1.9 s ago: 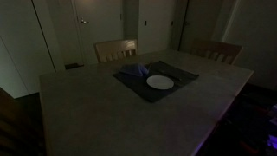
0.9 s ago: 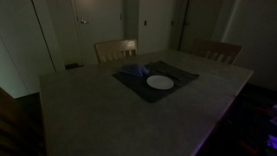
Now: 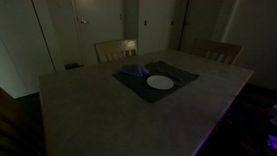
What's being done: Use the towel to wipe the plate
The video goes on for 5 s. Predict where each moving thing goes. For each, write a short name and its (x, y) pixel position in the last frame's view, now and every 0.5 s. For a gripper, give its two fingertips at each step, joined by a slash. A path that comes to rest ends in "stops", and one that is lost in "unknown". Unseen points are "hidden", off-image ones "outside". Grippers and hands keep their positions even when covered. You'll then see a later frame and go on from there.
gripper: outside outside (184, 2)/outside (173, 14)/(169, 9) (164, 23)/(160, 19) (162, 23)/(158, 21) (155, 35)/(151, 37) (146, 44)/(142, 47) (143, 48)/(138, 51) (144, 57)/(140, 61) (141, 62)/(136, 67)

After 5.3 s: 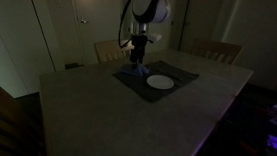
blue towel: (134, 70) (134, 70) (134, 70) (132, 68) (128, 62) (136, 64) (145, 68) (155, 72) (162, 83) (160, 81) (161, 78)
gripper: (140, 64)/(135, 69) (139, 67)/(134, 71) (137, 70)/(135, 72) (135, 68)/(135, 68) (132, 60)/(132, 60) (136, 55)/(135, 54) (149, 57)/(149, 56) (162, 66)/(162, 65) (169, 80)/(169, 79) (166, 77)/(166, 77) (167, 75)/(167, 74)

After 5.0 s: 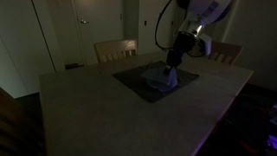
blue towel: (161, 78) (168, 85) (171, 84) (173, 81) (163, 73) (151, 70) (152, 79) (158, 79) (165, 78) (157, 78) (163, 88)
gripper: (167, 75)/(167, 74) (176, 84)/(175, 84) (178, 82)/(178, 82) (180, 81)/(179, 81) (170, 71)/(170, 71) (154, 67)/(153, 67) (158, 79)/(157, 79) (170, 84)/(170, 84) (171, 77)/(170, 77) (163, 77)/(162, 77) (172, 89)/(171, 89)

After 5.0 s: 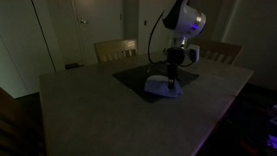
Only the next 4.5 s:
blue towel: (163, 88) (167, 83) (157, 77) (150, 77) (151, 79) (148, 72) (142, 67) (134, 68) (124, 66) (121, 72)
white plate: (160, 82) (157, 81) (154, 81) stops
gripper: (172, 89)/(171, 89) (173, 85)/(172, 85) (164, 76)/(163, 75) (156, 77)/(156, 76) (159, 82)/(159, 81) (156, 72)/(155, 71) (146, 65)/(145, 65) (140, 70)/(139, 70) (128, 65)/(127, 65) (125, 73)/(125, 72)

